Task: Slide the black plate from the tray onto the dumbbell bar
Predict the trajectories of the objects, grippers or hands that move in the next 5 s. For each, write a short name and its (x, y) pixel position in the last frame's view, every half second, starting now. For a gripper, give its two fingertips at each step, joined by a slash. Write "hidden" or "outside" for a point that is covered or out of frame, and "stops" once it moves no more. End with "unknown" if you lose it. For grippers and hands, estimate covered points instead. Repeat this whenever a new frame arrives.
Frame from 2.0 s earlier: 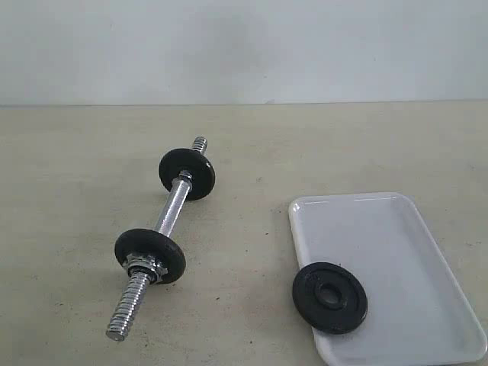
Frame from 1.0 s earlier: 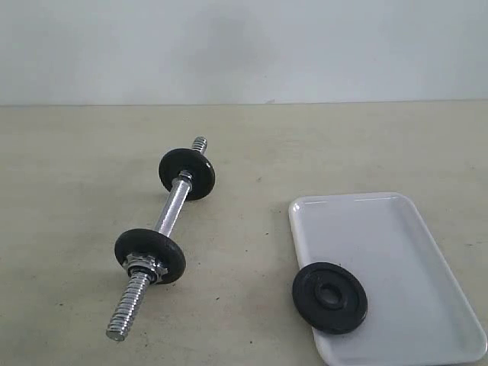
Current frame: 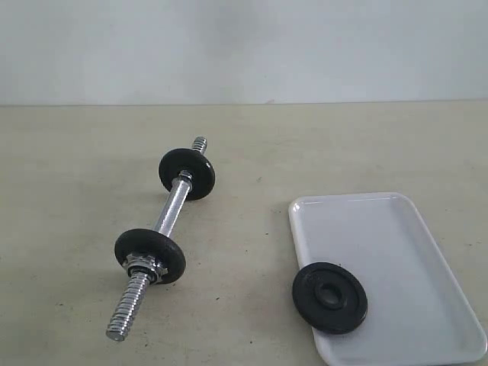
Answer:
robot's left gripper: outside outside outside outside (1, 165)/(4, 167) (42, 190)/(45, 194) (8, 208)/(11, 209) (4, 153)/(7, 153) outside outside outside

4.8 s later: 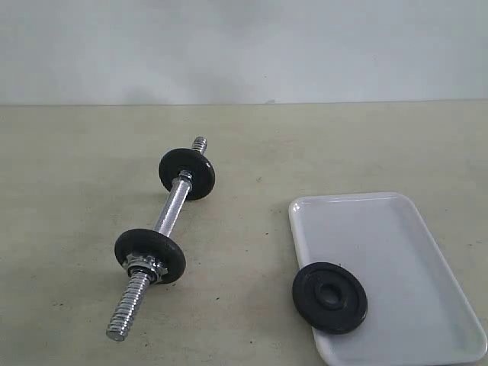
chrome dumbbell with black plates: (162, 230) (162, 230) (162, 230) (162, 230) (162, 230) (162, 230) (162, 230) (162, 230) (163, 231) (181, 233) (200, 235)
robot's left gripper: outside outside outside (24, 219)/(27, 220) (60, 221)/(63, 222) (108, 156)/(111, 157) (142, 178)/(145, 179) (164, 184)/(166, 185) (163, 199)/(166, 199) (169, 209)/(196, 209) (214, 200)/(238, 204)

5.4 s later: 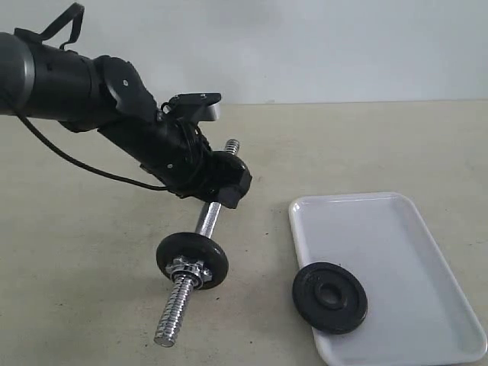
chrome dumbbell with black plates: (203, 234) (177, 230) (178, 230) (178, 230) (170, 230) (167, 228) (164, 227) (163, 226) (163, 226) (156, 230) (140, 245)
robot's left gripper: (213, 199)/(237, 205) (188, 197)/(211, 204) (181, 201)/(204, 208) (178, 202)/(201, 209) (178, 225)/(201, 232) (181, 221)/(203, 229) (184, 221)/(198, 227) (185, 220)/(198, 227) (185, 221)/(198, 228) (183, 220)/(195, 228) (167, 231)/(180, 240)

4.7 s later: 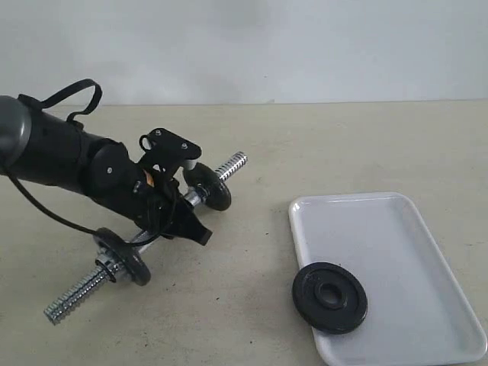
chrome dumbbell with black plates: (151, 233) (132, 253) (118, 265) (119, 256) (119, 255) (118, 258) stops
robot's left gripper: (177, 222)/(189, 231) (158, 241)/(171, 250) (146, 243)/(159, 253) (142, 233)/(155, 243) (141, 234)/(154, 244) (139, 238)/(153, 248) stops
robot's right gripper: outside outside outside (421, 263)/(421, 263) (368, 249)/(368, 249) (330, 276)/(334, 272) (295, 295)/(350, 242) (301, 302)/(355, 247) (304, 315)/(354, 258) (302, 339)/(351, 283) (297, 334)/(346, 280)

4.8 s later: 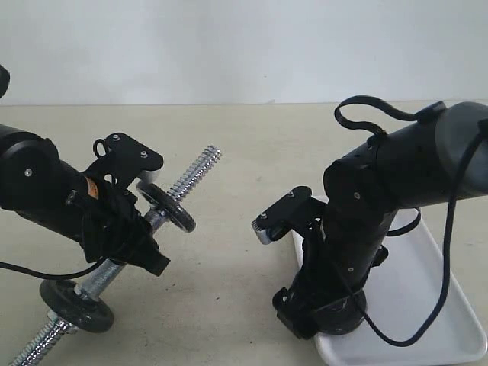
chrome dumbbell with black plates: (117, 259) (117, 259) (117, 259) (117, 259) (115, 261) (115, 258) (116, 254) (117, 251) stops
black weight plate: (329, 300) (328, 300) (326, 300) (329, 302) (313, 231) (298, 189) (284, 158) (272, 134) (265, 141) (259, 148) (254, 153)
robot's right gripper: (297, 334)/(347, 280) (300, 329)/(343, 282) (298, 330)/(341, 283) (302, 333)/(340, 281) (283, 254)/(316, 201) (276, 225)/(300, 165) (254, 129)/(267, 98) (254, 160)/(260, 123) (251, 176)/(252, 135) (243, 182)/(245, 144) (236, 172)/(244, 135)

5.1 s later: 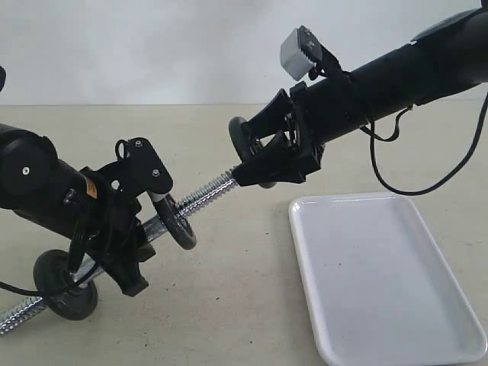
chrome dumbbell with black plates: (118, 248) (119, 245) (119, 244) (120, 244) (124, 231) (125, 227) (124, 228) (122, 230) (119, 234) (115, 238) (112, 242)
black weight plate: (254, 153) (251, 167) (250, 170) (252, 169) (275, 156) (273, 156) (269, 155) (257, 159) (252, 162) (248, 164) (246, 167)
robot's left gripper: (140, 238)/(148, 254) (143, 233)/(150, 249) (143, 233)/(151, 249) (144, 233)/(151, 249) (145, 224)/(152, 241) (146, 214)/(153, 231) (145, 215)/(152, 232) (144, 217)/(151, 234) (144, 219)/(150, 235) (143, 221)/(149, 238) (139, 228)/(145, 245)
robot's right gripper: (236, 172)/(244, 135) (234, 191)/(238, 156) (234, 189)/(239, 152) (234, 188)/(240, 152) (267, 166)/(273, 136) (257, 170)/(265, 141) (252, 169)/(261, 143) (237, 173)/(246, 146) (234, 168)/(245, 143) (232, 168)/(244, 147) (222, 180)/(234, 155)

